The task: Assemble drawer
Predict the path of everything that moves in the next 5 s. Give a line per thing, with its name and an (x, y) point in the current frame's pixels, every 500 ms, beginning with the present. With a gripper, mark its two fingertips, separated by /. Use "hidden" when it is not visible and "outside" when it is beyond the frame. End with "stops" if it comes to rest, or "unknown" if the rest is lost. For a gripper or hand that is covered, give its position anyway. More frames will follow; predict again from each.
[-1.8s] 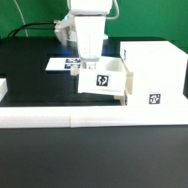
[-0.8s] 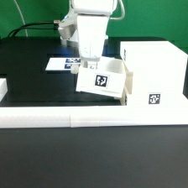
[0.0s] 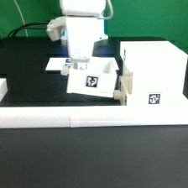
white drawer with knob: (91, 77) (71, 77) (79, 76) (86, 75) (93, 75) (93, 75) (97, 75) (102, 76) (103, 76) (104, 76) (105, 76)
gripper: (83, 70)/(83, 70) (63, 72)/(63, 71) (76, 70)/(77, 69) (83, 70)/(83, 69) (86, 69)/(86, 68) (87, 71)/(87, 70) (88, 71)/(88, 71) (90, 71)/(90, 71) (91, 71)/(91, 71) stops

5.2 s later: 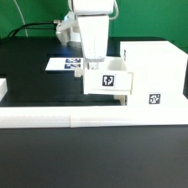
white drawer with knob: (106, 76) (108, 76) (108, 76) (109, 76) (109, 76) (109, 76) (111, 76) (112, 76) stops
gripper: (93, 71)/(93, 70) (94, 71)/(94, 70) (95, 71)/(95, 70) (95, 71)/(95, 71) (97, 71)/(97, 71) (98, 72)/(98, 71) (98, 72)/(98, 71) (98, 72)/(98, 71) (103, 72)/(103, 71) (101, 73)/(101, 72) (100, 73)/(100, 72)

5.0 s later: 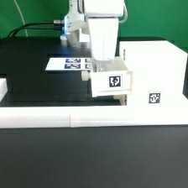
white drawer with knob: (112, 77) (112, 75) (111, 77) (111, 77) (111, 77) (111, 77) (111, 77) (116, 76) (124, 75) (132, 75) (144, 75)
gripper: (100, 73)/(100, 72) (100, 73)/(100, 73) (99, 74)/(99, 73) (98, 70)/(97, 63) (81, 51)/(81, 45) (66, 63)/(66, 56) (65, 82)/(63, 72) (81, 83)/(81, 72) (87, 84)/(89, 73) (95, 83)/(95, 72) (110, 82)/(109, 70)

